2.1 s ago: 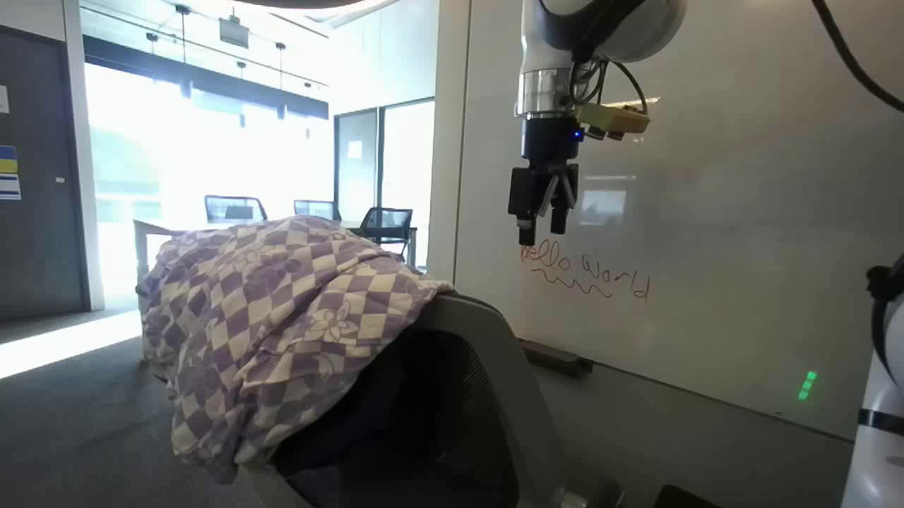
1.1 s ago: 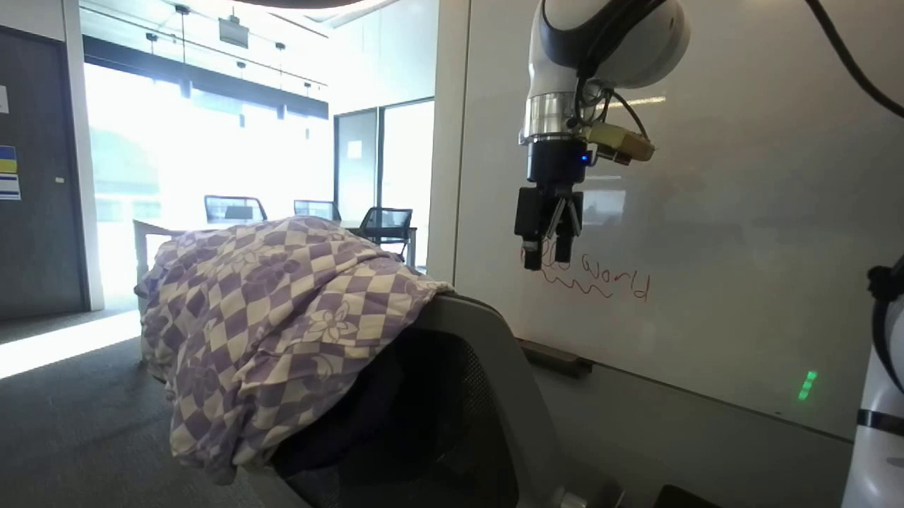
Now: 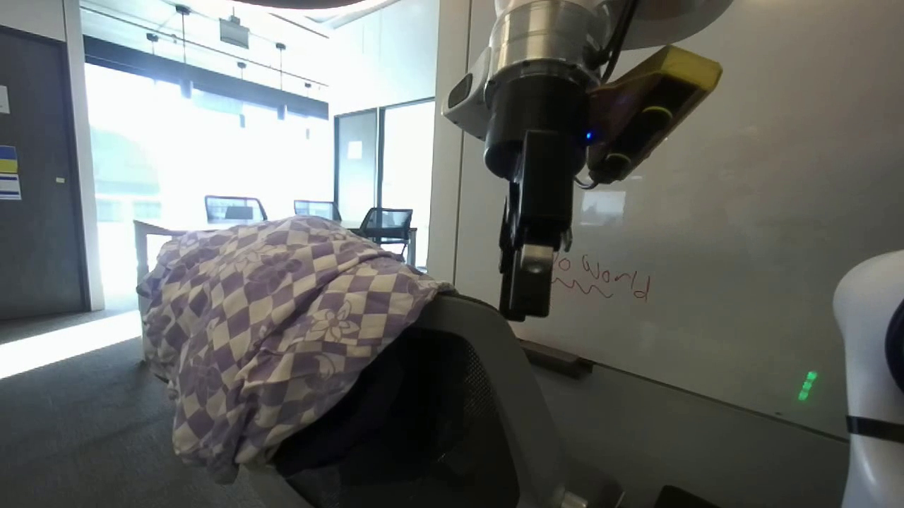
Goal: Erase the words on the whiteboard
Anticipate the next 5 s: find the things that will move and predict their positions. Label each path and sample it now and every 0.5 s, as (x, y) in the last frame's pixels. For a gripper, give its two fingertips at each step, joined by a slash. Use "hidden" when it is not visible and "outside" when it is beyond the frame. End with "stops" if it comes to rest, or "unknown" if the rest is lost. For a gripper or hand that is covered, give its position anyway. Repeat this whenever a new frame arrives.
grey mesh-back office chair: (395, 388) (385, 388) (374, 388) (355, 388) (358, 393) (352, 394) (348, 395) stops
purple and white checkered cloth: (274, 330) (264, 327) (254, 325) (237, 315) (238, 303) stops
gripper: (511, 319)/(527, 316) (452, 336)/(475, 362) (404, 332)/(413, 350) (334, 326)/(329, 342) (255, 307)/(237, 323) (236, 304)/(203, 327) (281, 319)/(232, 347) (369, 254)/(329, 264) (426, 257)/(382, 257) (433, 305)/(383, 304) (416, 299)/(364, 295)

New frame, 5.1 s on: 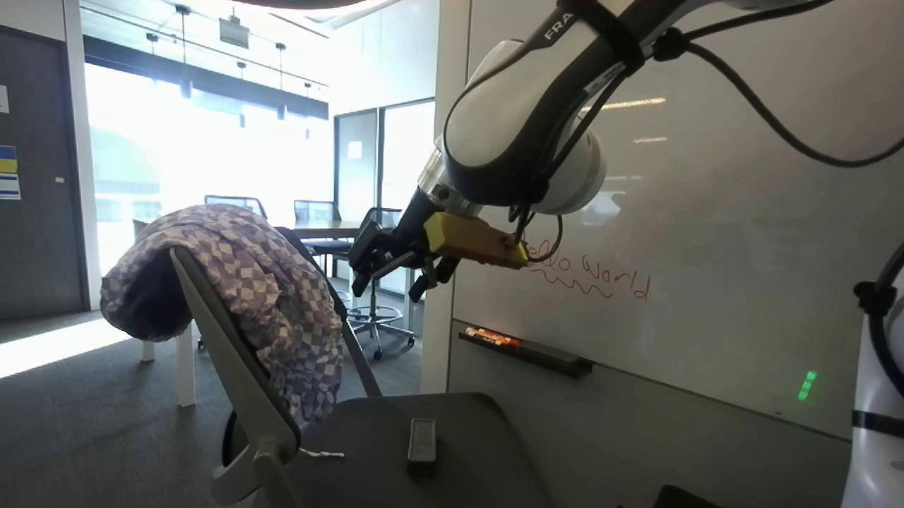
gripper: (410, 297)/(358, 293) (423, 316)/(376, 312) (448, 352)/(404, 350) (445, 389)/(402, 388) (445, 414)/(401, 415) (451, 425)/(407, 425) (452, 439)/(407, 442) (450, 442)/(406, 445) (450, 448)/(405, 452) (435, 453)/(404, 458) (434, 446)/(407, 454)

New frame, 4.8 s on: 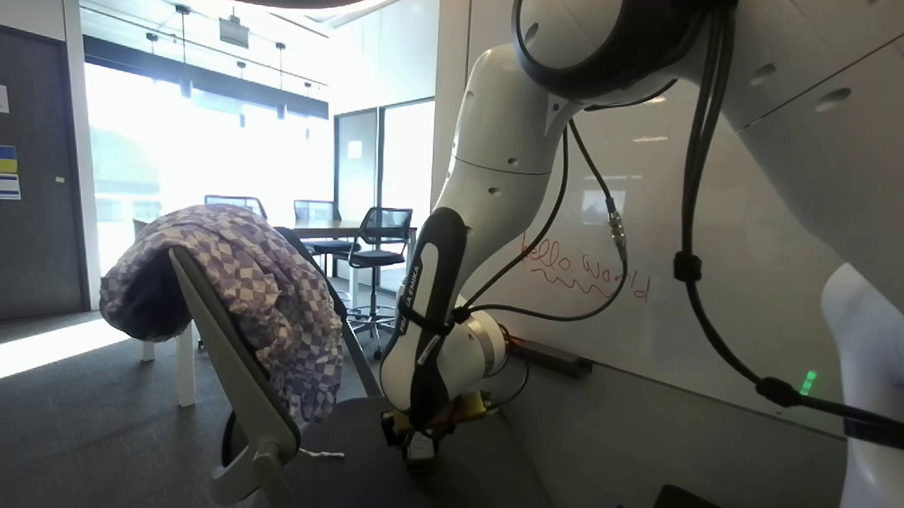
grey mesh-back office chair: (343, 395) (343, 395) (343, 395) (344, 395) (349, 389) (363, 394) stops
purple and white checkered cloth: (237, 302) (237, 302) (237, 302) (237, 301) (239, 294) (258, 299) stops
grey whiteboard eraser: (421, 443) (428, 432) hidden hidden hidden hidden hidden hidden hidden (596, 336) (609, 327)
gripper: (434, 449)/(406, 456) (443, 428)/(416, 438) (457, 369)/(429, 377) (483, 317)/(454, 321) (501, 282)/(474, 286) (521, 273)/(494, 276) (538, 246)/(513, 251) (550, 239)/(526, 244) (555, 240)/(531, 245) (546, 267)/(524, 272) (569, 296)/(545, 296)

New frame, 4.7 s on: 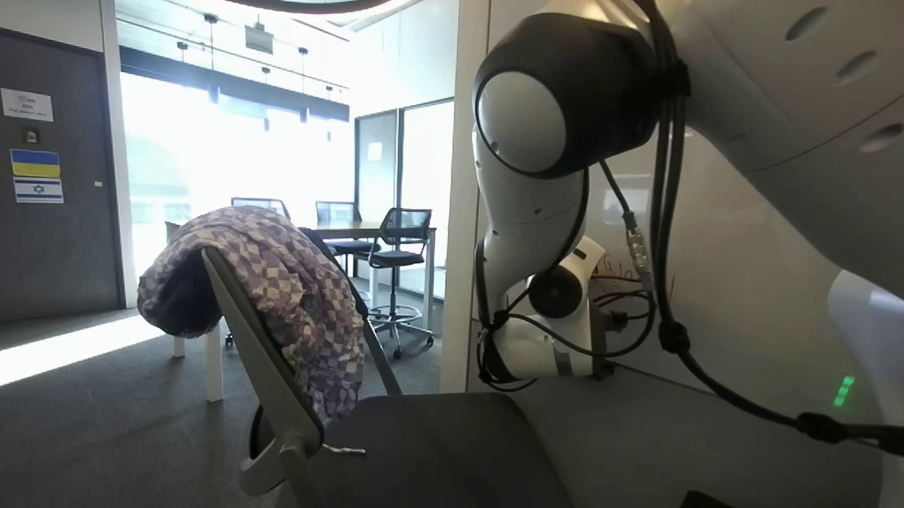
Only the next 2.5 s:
grey whiteboard eraser: (596, 336) (616, 322) (636, 309) (625, 285) (588, 272) (602, 267)
gripper: (552, 271)/(528, 275) (581, 310)/(557, 308) (618, 324)/(593, 317) (612, 300)/(587, 292) (570, 285)/(546, 279) (586, 279)/(563, 273)

